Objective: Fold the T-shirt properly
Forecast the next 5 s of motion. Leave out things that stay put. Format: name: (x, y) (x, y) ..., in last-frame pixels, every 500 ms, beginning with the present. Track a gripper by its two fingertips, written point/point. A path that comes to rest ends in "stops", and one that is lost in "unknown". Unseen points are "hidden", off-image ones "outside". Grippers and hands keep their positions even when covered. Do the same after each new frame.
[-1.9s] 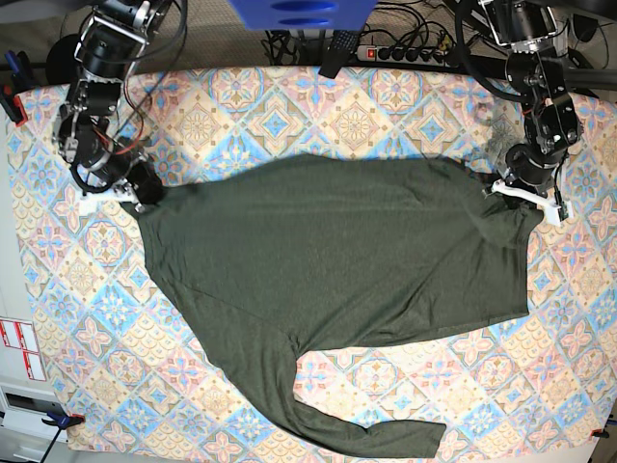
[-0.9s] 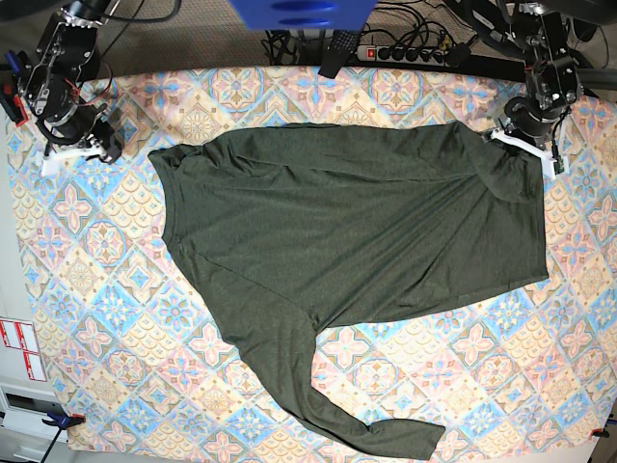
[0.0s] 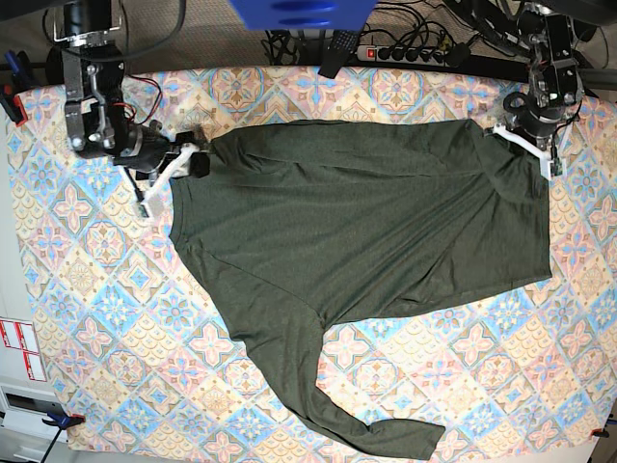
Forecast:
robot's left gripper: (516, 145)/(512, 145) (537, 134)/(512, 136) (557, 190)/(531, 196) (555, 238)/(533, 250) (561, 260)/(543, 276) (554, 252)/(535, 268) (530, 256)/(510, 270) (540, 250)/(520, 265) (509, 251)/(502, 256) (477, 265)/(476, 265) (515, 267)/(509, 270)
robot's right gripper: (213, 155)/(195, 157) (204, 149)/(178, 158) (208, 157)/(181, 166) (209, 166)/(182, 176) (210, 168)/(183, 178) (211, 169)/(183, 179) (205, 174)/(178, 183) (206, 175)/(179, 184) (206, 175)/(179, 185) (213, 176)/(186, 185) (217, 186)/(189, 194)

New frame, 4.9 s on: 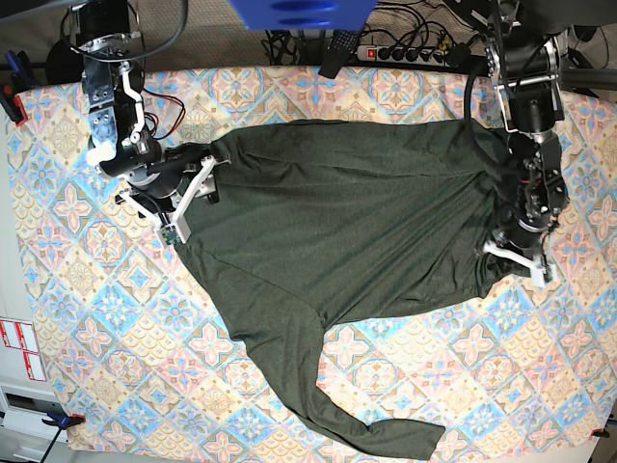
robot's left gripper: (501, 264)/(500, 265) (546, 258)/(518, 277) (527, 256)/(500, 276) (479, 271)/(476, 272) (492, 264)/(489, 265) (524, 251)/(522, 252) (532, 257)/(529, 258) (531, 263)/(528, 263) (529, 255)/(527, 256) (530, 256)/(527, 257) (531, 264)/(529, 264)
robot's right gripper: (213, 185)/(185, 194) (222, 183)/(194, 192) (221, 182)/(193, 191) (221, 185)/(194, 194) (211, 204)/(183, 213) (209, 251)/(183, 256) (191, 282)/(166, 281) (227, 274)/(203, 277) (224, 269)/(200, 273) (207, 272)/(205, 272) (218, 279)/(217, 280)

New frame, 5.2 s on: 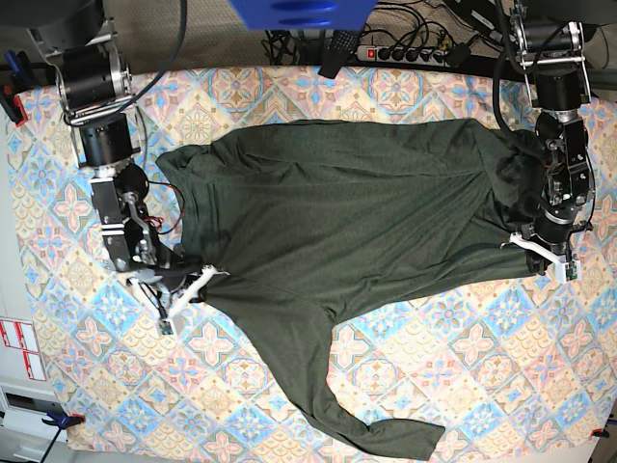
dark green long-sleeved shirt: (346, 228) (344, 225) (342, 223) (340, 221) (340, 219) stops
robot's left gripper: (532, 263)/(529, 264) (541, 249)/(539, 249) (546, 235)/(543, 235) (547, 212)/(544, 212) (545, 199)/(542, 199) (555, 205)/(552, 205) (539, 194)/(534, 193) (546, 204)/(524, 205) (543, 212)/(523, 217) (523, 224)/(501, 228) (518, 214)/(496, 217)
robot's right gripper: (205, 282)/(204, 282) (187, 253)/(185, 253) (169, 221)/(168, 221) (173, 202)/(172, 203) (176, 183)/(174, 183) (162, 181)/(160, 181) (165, 178)/(163, 178) (172, 184)/(154, 185) (224, 248)/(207, 254) (256, 280)/(239, 282) (247, 278)/(230, 279)

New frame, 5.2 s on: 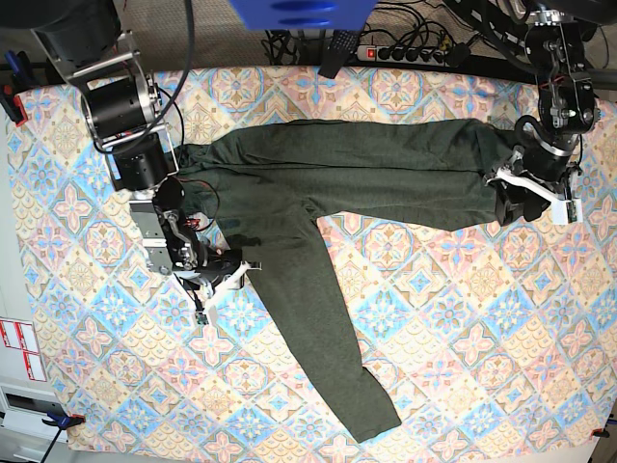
dark green long-sleeved shirt: (338, 216) (339, 215) (343, 212) (348, 204) (351, 197) stops
robot's left gripper: (518, 214)/(495, 217) (517, 214)/(495, 217) (517, 214)/(495, 217) (518, 210)/(495, 213) (518, 209)/(495, 212) (518, 209)/(495, 212) (505, 207)/(482, 208) (463, 263)/(438, 261) (411, 297)/(387, 295) (387, 297)/(365, 297) (354, 287)/(345, 287)
robot's right gripper: (245, 269)/(229, 270) (276, 263)/(259, 266) (292, 254)/(289, 255) (309, 248)/(307, 249) (334, 187)/(332, 188) (345, 156)/(343, 158) (354, 161)/(344, 173) (298, 193)/(280, 204) (229, 191)/(210, 196) (211, 186)/(191, 190) (211, 188)/(192, 192)

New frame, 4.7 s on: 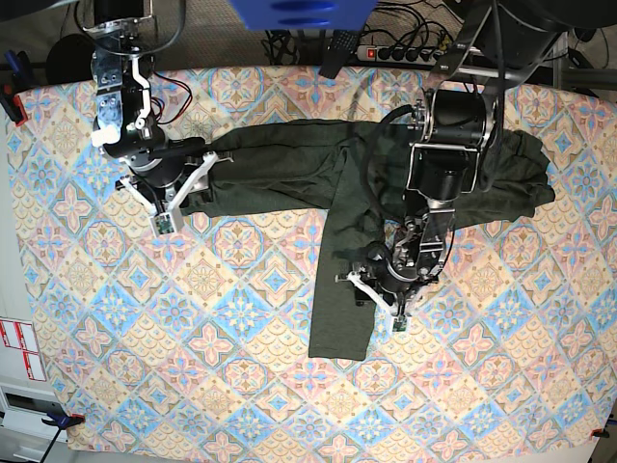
dark green long-sleeved shirt: (352, 194) (352, 194) (362, 181) (359, 174) stops
robot's left gripper: (378, 294)/(356, 294) (354, 287)/(353, 287) (429, 291)/(428, 291) (514, 238)/(512, 238) (511, 180)/(509, 180) (545, 155)/(517, 161) (578, 163)/(552, 174) (552, 175)/(527, 183) (564, 186)/(539, 192) (560, 183)/(534, 186) (542, 181)/(517, 186)
robot's right gripper: (211, 184)/(191, 189) (212, 187)/(192, 191) (212, 186)/(193, 191) (214, 186)/(195, 190) (214, 174)/(195, 179) (235, 161)/(215, 167) (237, 160)/(218, 166) (237, 161)/(218, 167) (236, 180)/(217, 186) stops

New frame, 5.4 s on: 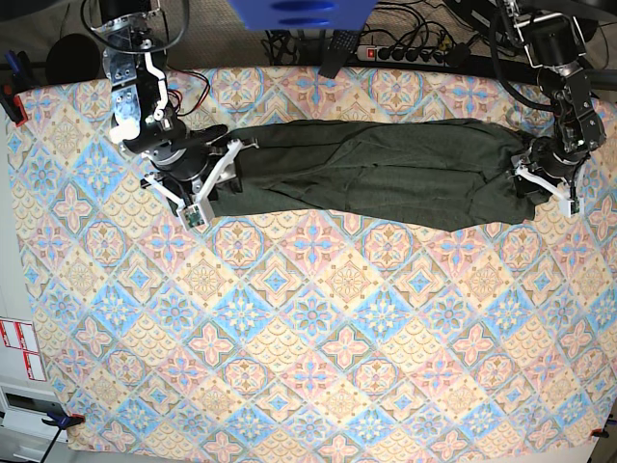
dark green long-sleeved shirt: (356, 173) (354, 173) (352, 173) (344, 173) (326, 172) (316, 172) (310, 172) stops
robot's left gripper: (535, 178)/(510, 183) (498, 181)/(484, 183) (503, 186)/(498, 187) (486, 205)/(481, 205) (424, 201)/(418, 201) (347, 192)/(342, 191) (319, 174)/(313, 173) (354, 191)/(338, 184) (384, 165)/(370, 161) (313, 138)/(300, 130) (408, 184)/(394, 180)
robot's right gripper: (237, 176)/(217, 182) (236, 177)/(217, 183) (236, 177)/(216, 183) (235, 178)/(215, 184) (205, 181)/(186, 186) (162, 186)/(143, 189) (164, 186)/(145, 190) (165, 186)/(146, 190) (166, 185)/(146, 189) (166, 185)/(147, 189) (166, 167)/(145, 172)

